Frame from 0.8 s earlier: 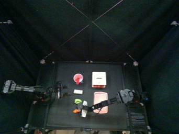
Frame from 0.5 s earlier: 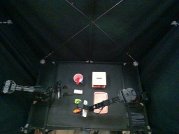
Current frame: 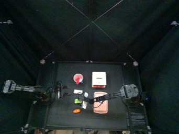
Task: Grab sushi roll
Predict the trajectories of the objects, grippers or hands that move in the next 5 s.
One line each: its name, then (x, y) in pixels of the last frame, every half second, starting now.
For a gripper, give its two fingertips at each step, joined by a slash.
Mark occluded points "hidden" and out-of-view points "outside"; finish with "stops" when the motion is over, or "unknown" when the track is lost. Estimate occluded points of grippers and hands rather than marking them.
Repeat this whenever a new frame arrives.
robot's right gripper: (76, 105)/(77, 99) (76, 96)/(78, 90) (77, 95)/(78, 89) (77, 94)/(79, 88) (77, 94)/(79, 88) (77, 95)/(78, 89) (76, 94)/(78, 88) (76, 95)/(78, 89) stops

